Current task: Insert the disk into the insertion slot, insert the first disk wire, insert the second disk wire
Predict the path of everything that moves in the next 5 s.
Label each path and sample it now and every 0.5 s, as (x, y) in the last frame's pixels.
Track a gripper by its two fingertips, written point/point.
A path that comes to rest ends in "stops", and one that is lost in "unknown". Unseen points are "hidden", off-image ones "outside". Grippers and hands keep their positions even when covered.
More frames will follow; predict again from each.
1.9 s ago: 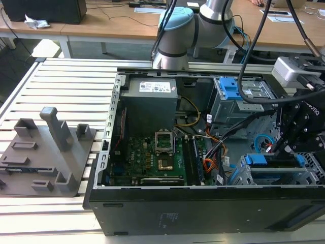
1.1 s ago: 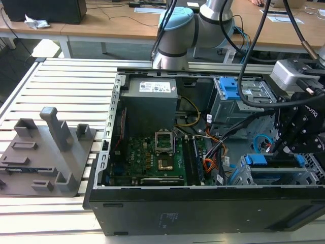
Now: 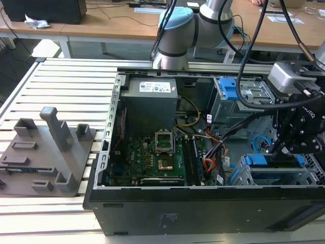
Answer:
gripper: (271, 152)/(272, 155) (271, 152)/(272, 155) (271, 152)/(272, 155) (271, 149)/(274, 155) (277, 141)/(281, 146) (278, 140)/(281, 146) (274, 144)/(278, 149) (270, 147)/(274, 152) (270, 149)/(273, 154) stops

